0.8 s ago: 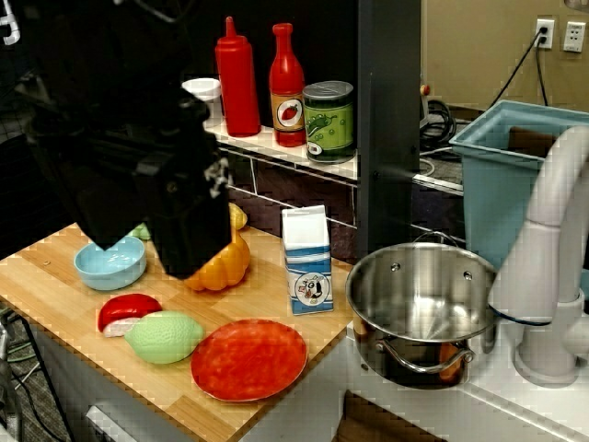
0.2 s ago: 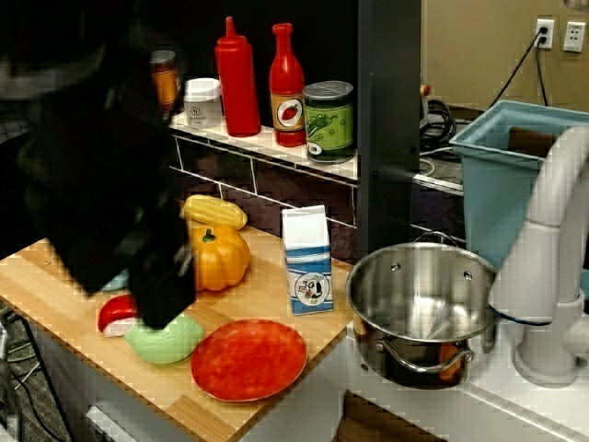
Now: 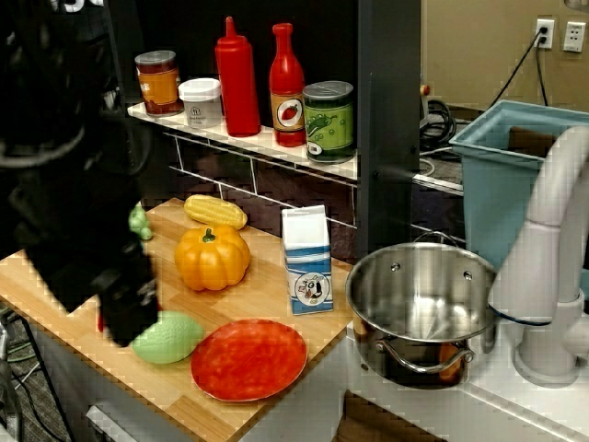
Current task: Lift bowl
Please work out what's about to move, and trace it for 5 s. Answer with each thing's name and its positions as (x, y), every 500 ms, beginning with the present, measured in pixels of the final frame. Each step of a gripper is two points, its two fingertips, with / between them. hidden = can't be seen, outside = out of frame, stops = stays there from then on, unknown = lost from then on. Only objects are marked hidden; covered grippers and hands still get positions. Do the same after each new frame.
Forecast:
light blue bowl: hidden hidden (110, 262) (110, 262) (110, 262) (110, 262) (110, 262) (110, 262) (110, 262) (103, 267) (93, 271)
black robot gripper: (69, 309)/(122, 344) (47, 296)/(95, 317) (43, 279)/(86, 293) (67, 257)/(106, 274) (90, 236)/(126, 255) (78, 248)/(105, 270) (65, 260)/(87, 280) (80, 264)/(105, 281) (94, 268)/(122, 281) (101, 285)/(129, 292) (102, 299)/(127, 303)

